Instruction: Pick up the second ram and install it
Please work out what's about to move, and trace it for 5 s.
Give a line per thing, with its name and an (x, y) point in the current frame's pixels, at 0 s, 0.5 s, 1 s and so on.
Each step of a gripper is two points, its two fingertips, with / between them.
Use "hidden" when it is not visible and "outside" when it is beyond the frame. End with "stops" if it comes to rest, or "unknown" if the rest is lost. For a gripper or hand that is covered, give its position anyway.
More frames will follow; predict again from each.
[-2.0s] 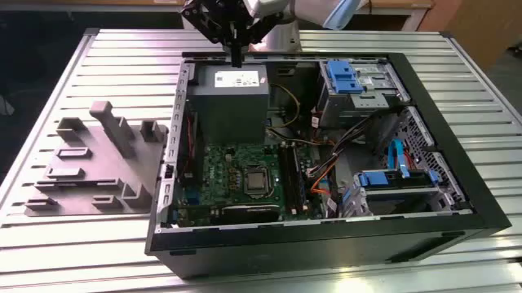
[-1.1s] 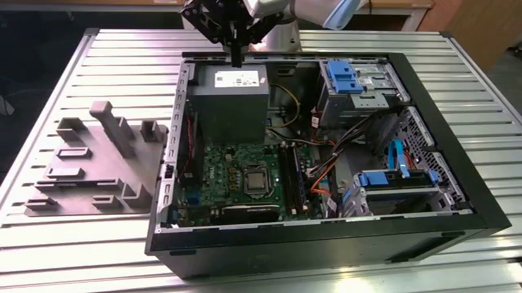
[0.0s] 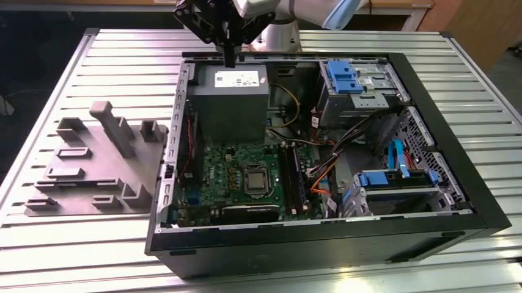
gripper: (227, 67)/(227, 67) (219, 68)/(219, 68) (210, 68)/(210, 68) (197, 69)/(197, 69) (184, 70)/(184, 70) (174, 70)/(173, 70) (164, 71)/(164, 71) (154, 72)/(153, 72) (143, 74)/(142, 74) (135, 76)/(135, 76) (129, 80)/(129, 80)

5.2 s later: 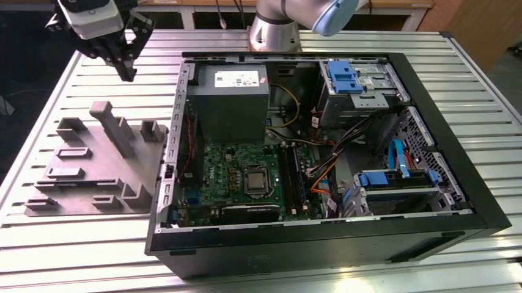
gripper: (127, 82)/(127, 82) (121, 86)/(121, 86) (115, 89)/(115, 89) (108, 92)/(108, 92) (102, 95)/(102, 95) (97, 98)/(96, 98) (91, 100)/(91, 100) (85, 103)/(84, 103) (79, 105)/(79, 105) (74, 108)/(74, 108) (71, 113)/(70, 113)

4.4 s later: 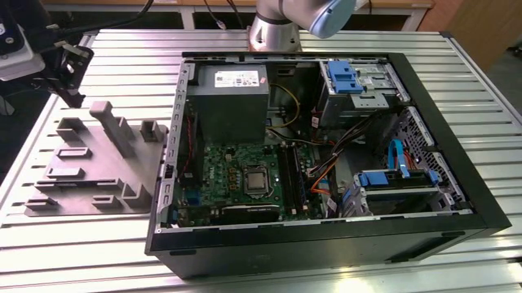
gripper: (75, 108)/(75, 108) (71, 112)/(71, 112) (68, 118)/(68, 118) (65, 124)/(64, 124) (62, 131)/(62, 131) (60, 141)/(60, 141) (59, 146)/(59, 146) stops

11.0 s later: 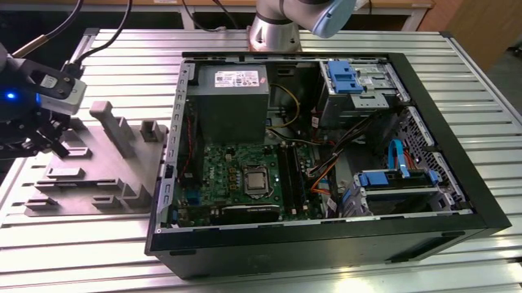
gripper: (60, 157)/(60, 157) (60, 158)/(60, 158) (61, 159)/(61, 159) (61, 160)/(61, 160) (61, 162)/(61, 162) (62, 163)/(62, 163) (62, 164)/(62, 164) (62, 164)/(62, 164) (60, 165)/(60, 165) (60, 168)/(60, 168) (60, 171)/(60, 171)

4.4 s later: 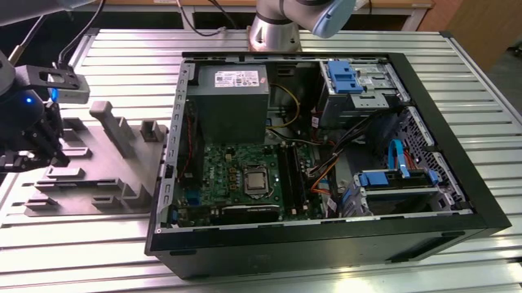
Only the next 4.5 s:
gripper: (60, 167)/(60, 167) (60, 170)/(60, 171) (60, 174)/(60, 174) (62, 177)/(62, 177) (62, 178)/(62, 178) (63, 178)/(62, 179) (64, 173)/(60, 183) (67, 173)/(61, 187) (69, 176)/(64, 189) (71, 179)/(66, 192)

